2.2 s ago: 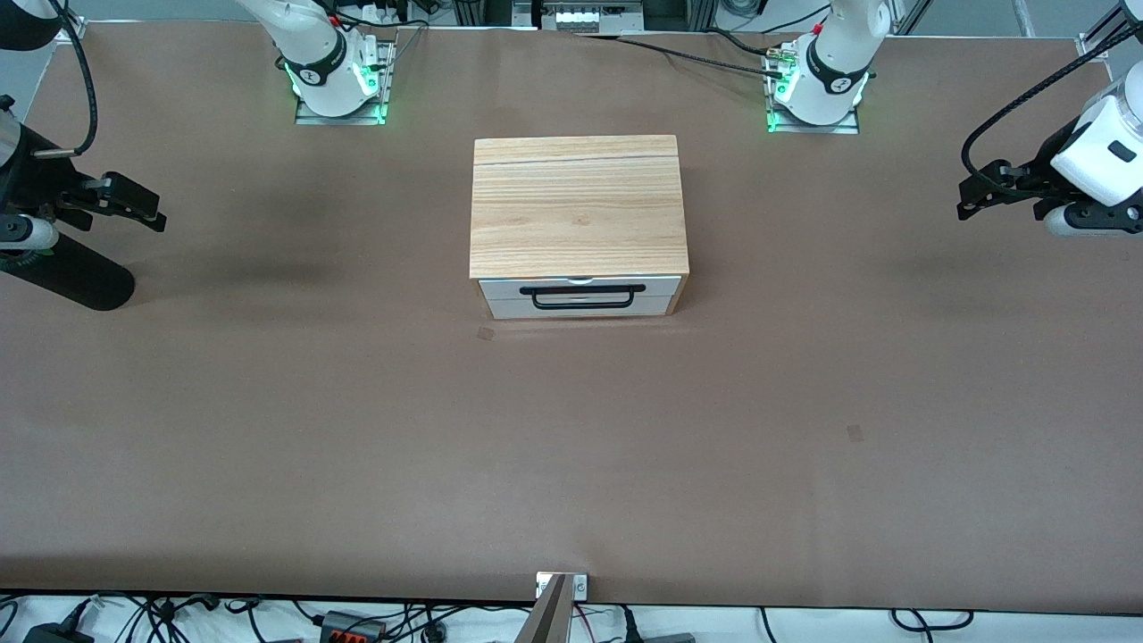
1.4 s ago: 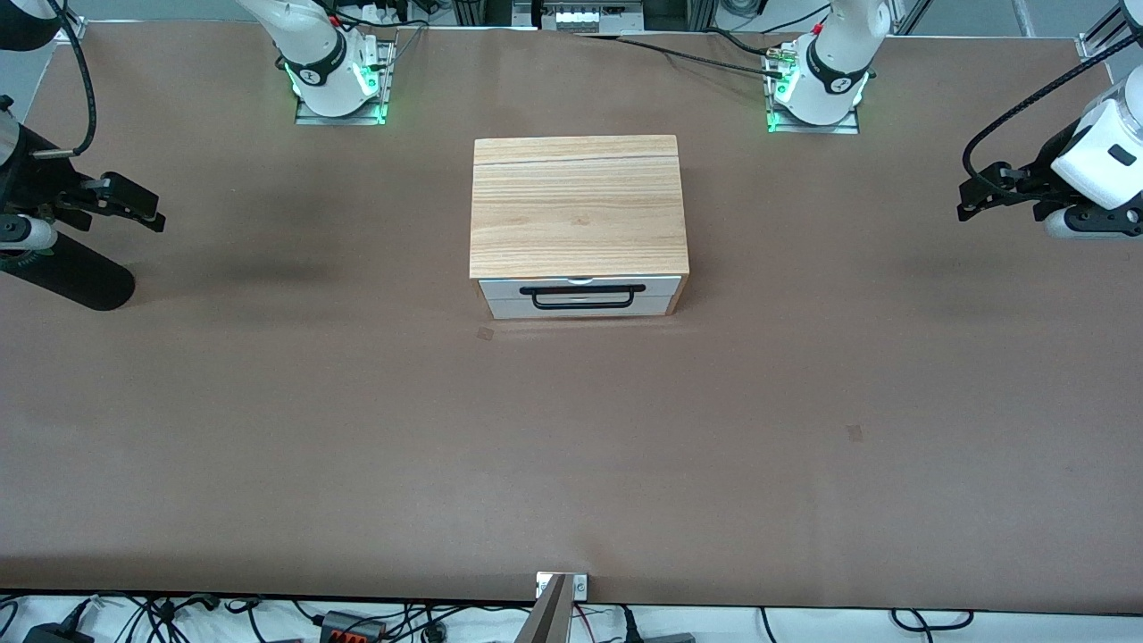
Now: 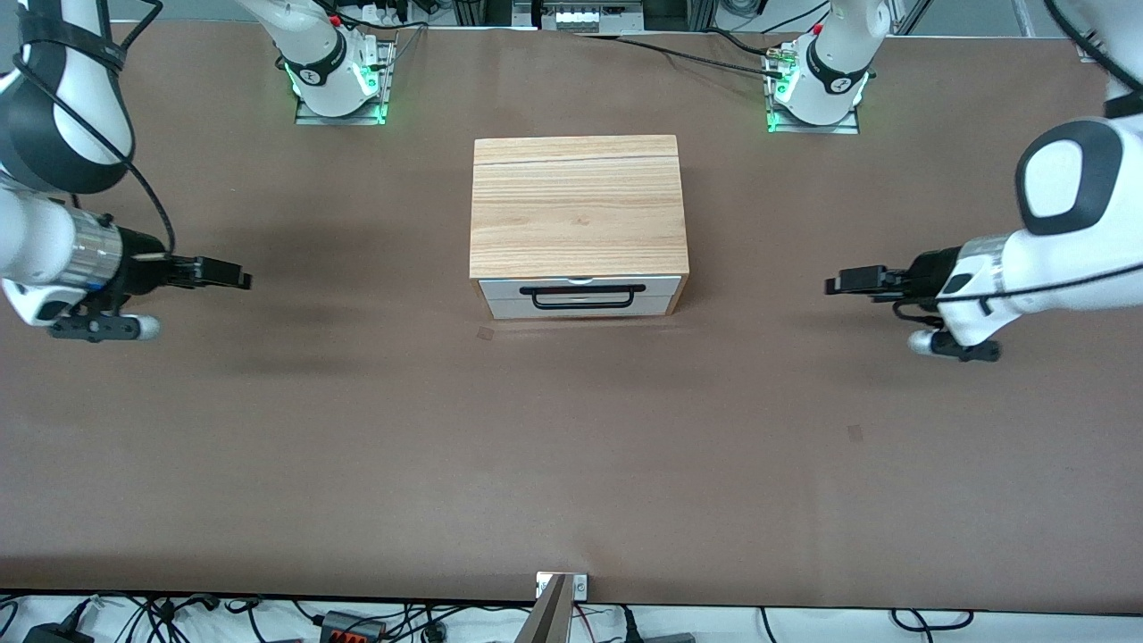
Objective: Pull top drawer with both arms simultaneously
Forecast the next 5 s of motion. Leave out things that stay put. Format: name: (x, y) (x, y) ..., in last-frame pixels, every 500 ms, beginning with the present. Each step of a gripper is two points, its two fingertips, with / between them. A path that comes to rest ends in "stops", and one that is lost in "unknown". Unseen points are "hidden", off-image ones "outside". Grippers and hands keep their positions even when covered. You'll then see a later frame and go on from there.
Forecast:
robot's left gripper: (824, 288)/(866, 296) (738, 309)/(757, 322) (694, 328)/(700, 347) (643, 318)/(641, 333) (630, 308)/(628, 318) (617, 302)/(615, 308) (616, 303)/(615, 305) (616, 304)/(615, 306) (616, 304)/(615, 307) (616, 315)/(615, 318) (616, 338)/(615, 341)
robot's right gripper: (198, 283)/(249, 283) (346, 318)/(369, 310) (456, 338)/(474, 330) (487, 333)/(493, 324) (528, 321)/(528, 306) (538, 316)/(538, 302) (543, 314)/(544, 303) (547, 310)/(547, 307) (547, 310)/(547, 307) (546, 320)/(546, 316) (544, 342)/(545, 338)

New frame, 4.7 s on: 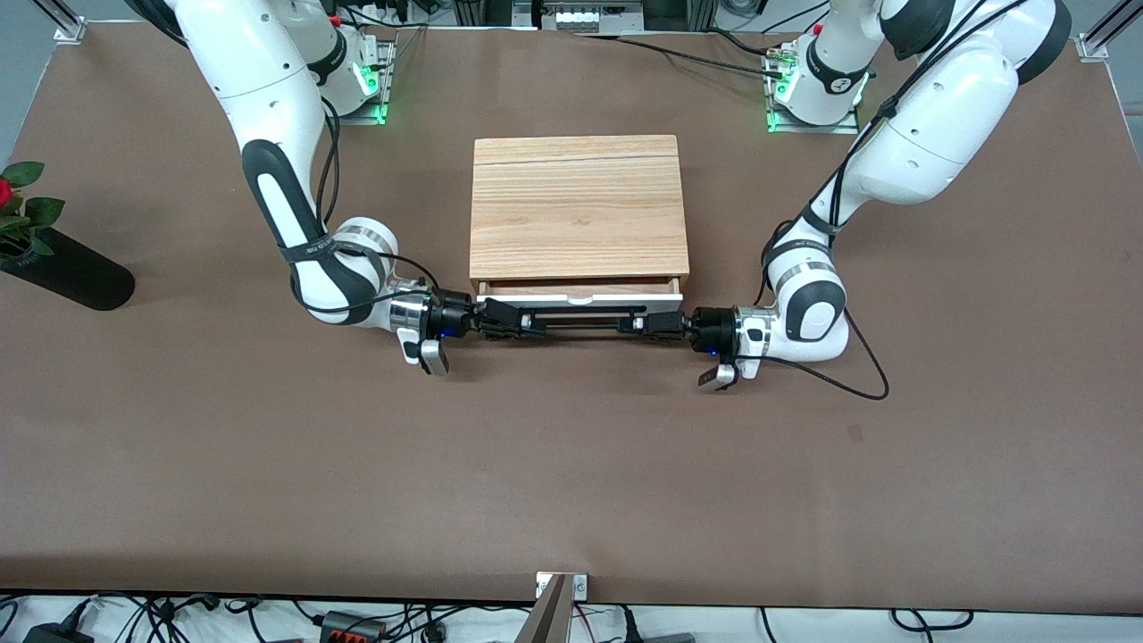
white-fronted wooden drawer with black handle: (579, 296) (577, 309) (575, 314) stops
robot's left gripper: (616, 326)/(615, 329) (615, 345)/(614, 347) (615, 355)/(614, 357) (658, 389)/(655, 396) (672, 392)/(667, 408) (738, 403)/(744, 430) (814, 372)/(842, 402) (904, 338)/(953, 363) (981, 301)/(1047, 310) (1001, 274)/(1071, 280) (969, 227)/(1040, 232)
robot's right gripper: (545, 331)/(546, 327) (543, 348)/(543, 344) (542, 358)/(542, 354) (513, 376)/(514, 366) (504, 379)/(505, 361) (464, 366)/(474, 354) (334, 335)/(365, 317) (175, 298)/(222, 280) (93, 288)/(155, 284) (154, 290)/(215, 296) (116, 280)/(180, 284)

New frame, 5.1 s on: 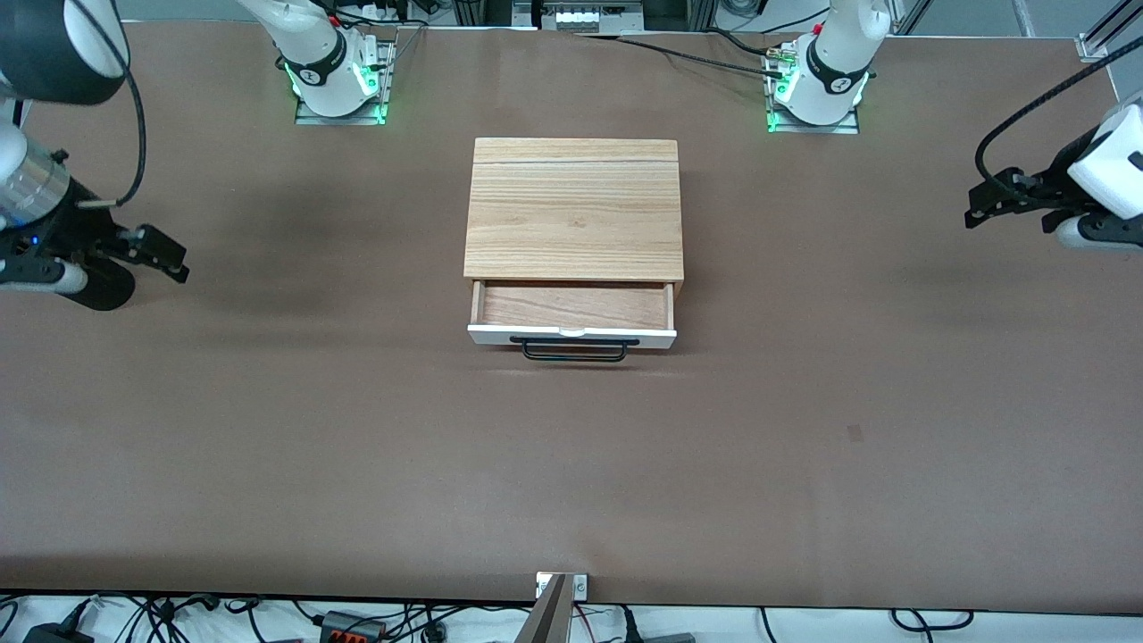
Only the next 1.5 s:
robot's right gripper: (116, 274)/(181, 278) (101, 234)/(165, 239) (97, 225)/(163, 230) (102, 225)/(169, 229)

